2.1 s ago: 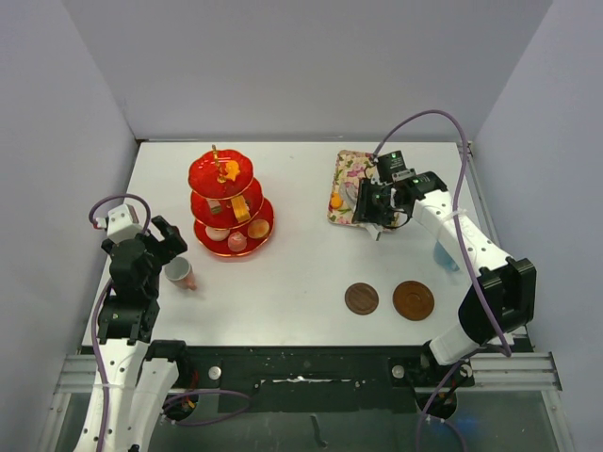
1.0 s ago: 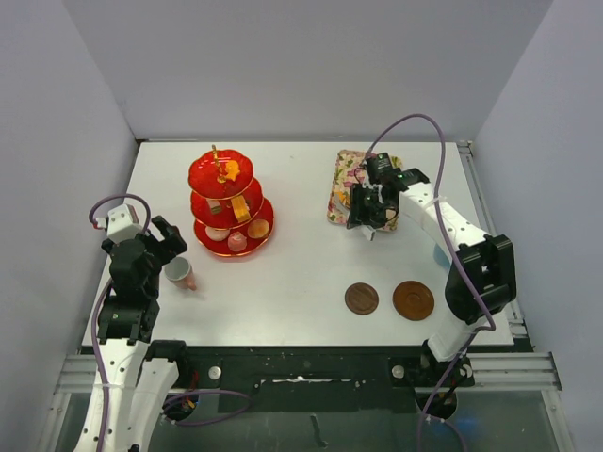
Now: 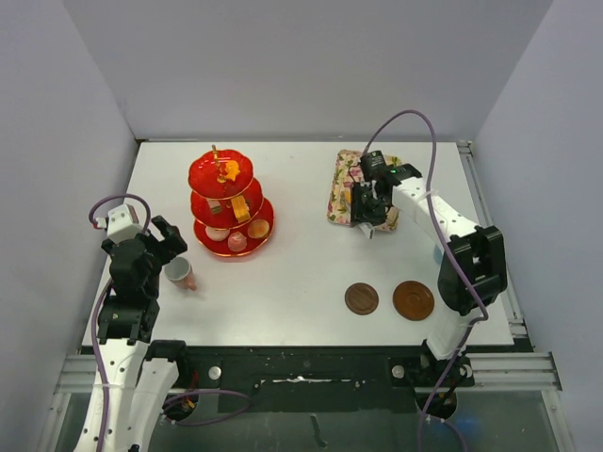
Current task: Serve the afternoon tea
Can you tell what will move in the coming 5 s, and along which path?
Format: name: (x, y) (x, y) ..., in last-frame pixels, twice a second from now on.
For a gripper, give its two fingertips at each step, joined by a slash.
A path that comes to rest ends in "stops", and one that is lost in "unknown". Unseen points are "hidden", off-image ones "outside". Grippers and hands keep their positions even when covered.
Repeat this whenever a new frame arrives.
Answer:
metal tongs: (358, 209) (363, 208) (363, 207) (363, 206) (363, 206) (363, 207) (363, 207) (350, 205) (328, 204) (305, 202) (276, 211)
orange fish-shaped pastry: (349, 196) (352, 195) hidden hidden hidden hidden (351, 189) (334, 185) (303, 177) (271, 169) (245, 178)
robot's right gripper: (354, 225)/(365, 225) (357, 225)/(369, 225) (355, 223)/(368, 223) (355, 222)/(367, 222) (356, 223)/(368, 222) (356, 223)/(368, 222) (358, 222)/(370, 221) (352, 217)/(364, 218) (327, 218)/(338, 218) (299, 217)/(311, 215) (271, 225)/(283, 222)

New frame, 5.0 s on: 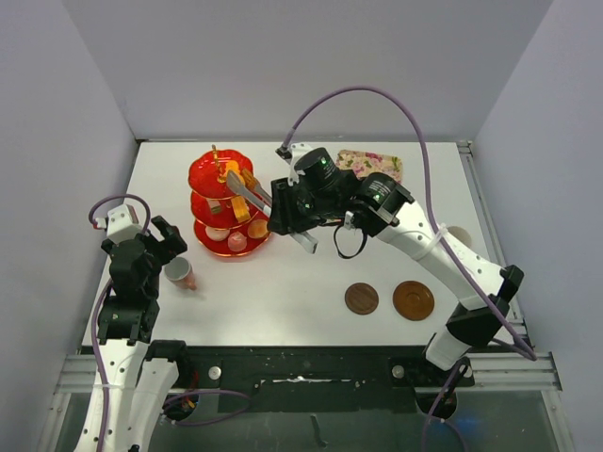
metal tongs: (274, 212) (256, 205) (245, 206) (244, 206) (245, 203) (243, 204) (243, 204) (243, 204) (248, 201) (270, 206) (291, 210)
orange fish-shaped pastry: (244, 179) (224, 172) (213, 176) (212, 178) (212, 176) (210, 178) (210, 179) stops
robot's right gripper: (270, 226)/(282, 222) (252, 220)/(264, 216) (243, 221)/(255, 217) (243, 221)/(254, 217) (242, 219)/(254, 215) (242, 219)/(254, 215) (241, 219)/(254, 215) (241, 219)/(252, 215) (244, 216)/(256, 212) (256, 217)/(266, 213) (281, 229)/(291, 227)

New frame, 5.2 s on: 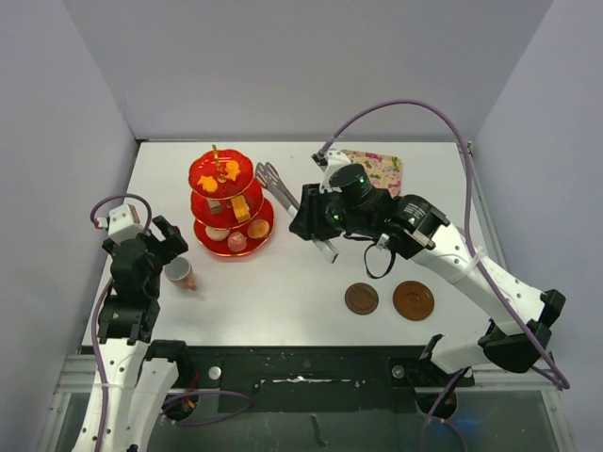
metal tongs: (298, 212) (327, 225) (328, 240) (318, 247) (305, 251) (299, 254) (294, 254) stops
robot's right gripper: (292, 226)/(303, 224) (326, 236)/(336, 236) (324, 256)/(334, 255) (307, 257)/(317, 256) (300, 265)/(310, 264) (294, 269)/(307, 267) (290, 272)/(304, 269) (278, 268)/(300, 266) (298, 241)/(325, 241) (401, 231)/(433, 243) (426, 242)/(454, 259)

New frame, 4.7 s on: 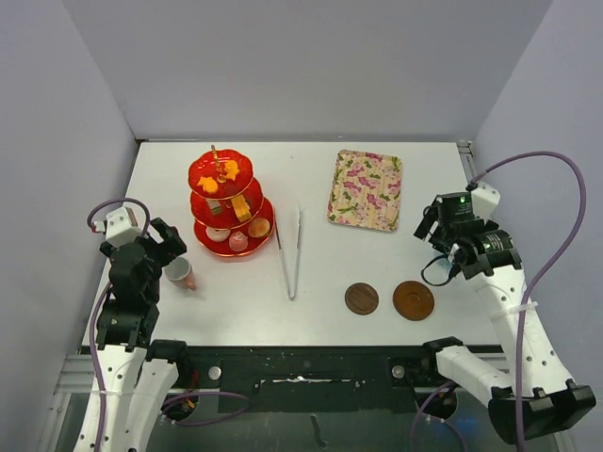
large brown wooden saucer: (414, 300) (414, 300) (412, 300) (375, 288) (346, 279) stops
small dark wooden coaster: (362, 299) (362, 299) (362, 299) (340, 299) (318, 301) (318, 301) (312, 284) (312, 281) (312, 278) stops
robot's left gripper: (142, 241)/(173, 227) (150, 239)/(181, 228) (180, 237)/(210, 236) (175, 238)/(205, 237) (172, 240)/(203, 237) (171, 240)/(201, 237) (171, 240)/(201, 237) (171, 240)/(201, 237) (165, 242)/(195, 236) (154, 252)/(183, 238) (149, 255)/(177, 239)
robot's right gripper: (427, 231)/(460, 248) (403, 263)/(429, 279) (378, 285)/(405, 299) (328, 278)/(356, 284) (310, 267)/(339, 271) (290, 300)/(319, 299) (291, 271)/(319, 273) (307, 249)/(336, 251) (321, 265)/(349, 266) (318, 254)/(349, 252) (395, 212)/(428, 224)

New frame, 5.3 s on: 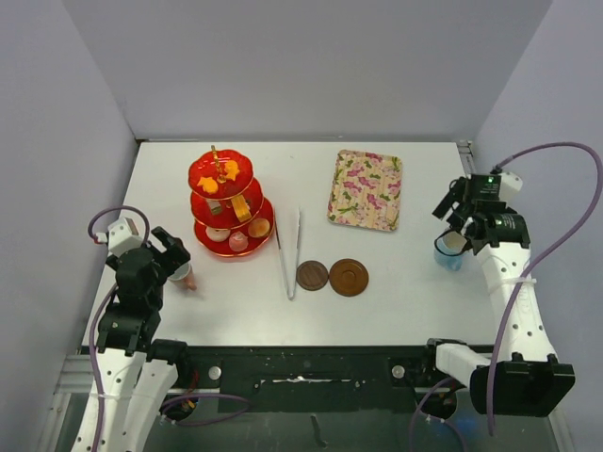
light blue mug: (452, 248) (452, 248) (452, 248) (452, 248) (452, 247) (452, 245) (451, 243) (450, 241) (440, 239) (394, 241) (373, 245)
robot's right gripper: (443, 213)/(473, 233) (464, 252)/(491, 278) (445, 257)/(468, 280) (442, 257)/(462, 276) (433, 255)/(450, 267) (441, 253)/(461, 266) (439, 254)/(457, 260) (445, 249)/(453, 252) (437, 248)/(442, 249) (393, 253)/(398, 252) (374, 257)/(380, 256)

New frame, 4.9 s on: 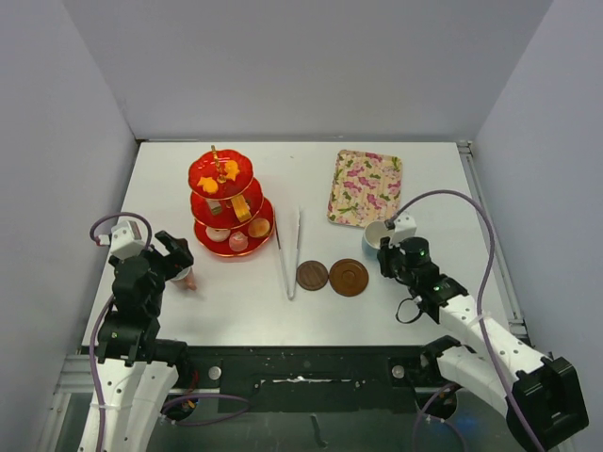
light blue mug: (379, 242) (355, 257) (353, 264) stops
robot's left gripper: (154, 253)/(183, 239) (155, 253)/(183, 239) (155, 253)/(184, 239) (155, 253)/(184, 239) (155, 253)/(184, 239) (151, 255)/(179, 239) (134, 267)/(159, 244) (109, 282)/(129, 251) (101, 294)/(116, 260) (100, 295)/(115, 261) (122, 277)/(144, 251)
robot's right gripper: (379, 255)/(385, 253) (359, 270)/(364, 268) (358, 279)/(363, 276) (355, 280)/(360, 278) (346, 274)/(366, 266) (319, 241)/(341, 230) (246, 269)/(263, 248) (204, 279)/(219, 258) (188, 290)/(202, 271) (182, 285)/(192, 272) (197, 299)/(207, 284)

